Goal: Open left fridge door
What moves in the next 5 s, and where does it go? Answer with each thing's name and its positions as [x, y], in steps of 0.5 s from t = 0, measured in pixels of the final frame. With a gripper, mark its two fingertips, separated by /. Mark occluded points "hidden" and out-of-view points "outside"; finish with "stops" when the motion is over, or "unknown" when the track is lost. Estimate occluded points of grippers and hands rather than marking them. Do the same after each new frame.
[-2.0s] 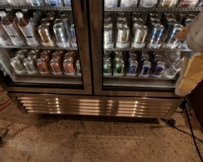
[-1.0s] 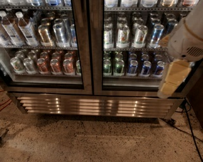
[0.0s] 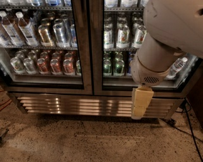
robot gripper: [130, 64]/[136, 118] [137, 65]/[144, 117] [141, 65]/[151, 118] [138, 64]/[149, 118] [129, 65]/[140, 120] [119, 66]/[130, 123] [119, 66]/[131, 123] [123, 68]/[139, 123] [124, 69]/[143, 122] [124, 66]/[144, 121] [124, 58]/[147, 116]

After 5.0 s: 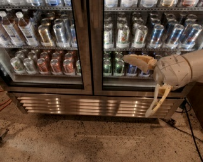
steel-framed glass fridge door: [45, 46] [45, 46] [45, 46] [45, 46] [45, 46] [45, 46] [45, 46] [48, 46] [59, 47] [69, 49] [72, 50]
robot gripper: [124, 58]/[147, 116] [125, 58]/[146, 116] [128, 58]/[142, 116] [131, 56]/[141, 115] [131, 52]/[142, 113] [133, 41]/[144, 110] [132, 44]/[144, 107] [131, 47]/[144, 105] [130, 47]/[143, 105] [130, 47]/[143, 104] [131, 43]/[144, 101]

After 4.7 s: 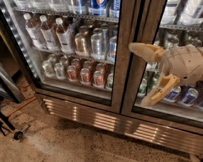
steel-framed glass fridge door: [72, 49] [71, 50] [71, 51] [70, 52] [70, 52] [70, 52] [70, 52] [70, 52] [70, 52] [70, 52] [81, 52]
robot gripper: [130, 47]/[143, 104] [132, 41]/[144, 99] [134, 36]/[145, 93] [135, 32]/[145, 90] [137, 28]/[143, 81] [137, 30]/[141, 81] [138, 33]/[138, 82] [137, 30]/[136, 76] [138, 30]/[135, 73] [139, 31]/[134, 72] [140, 29]/[134, 70]

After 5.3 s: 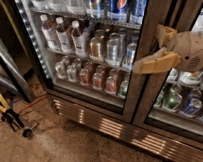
steel-framed glass fridge door: [92, 51] [92, 51] [92, 51] [92, 51] [90, 52] [80, 59] [52, 80] [24, 101] [12, 100] [11, 91] [10, 83]
robot gripper: [141, 28]/[133, 69] [141, 28]/[132, 60] [141, 28]/[130, 52] [141, 29]/[131, 44] [136, 33]/[131, 42] [131, 37]/[130, 42] [131, 39]/[130, 43] [131, 40]/[130, 43] [131, 40]/[130, 44] [131, 39]/[129, 46] [131, 36]/[126, 52]

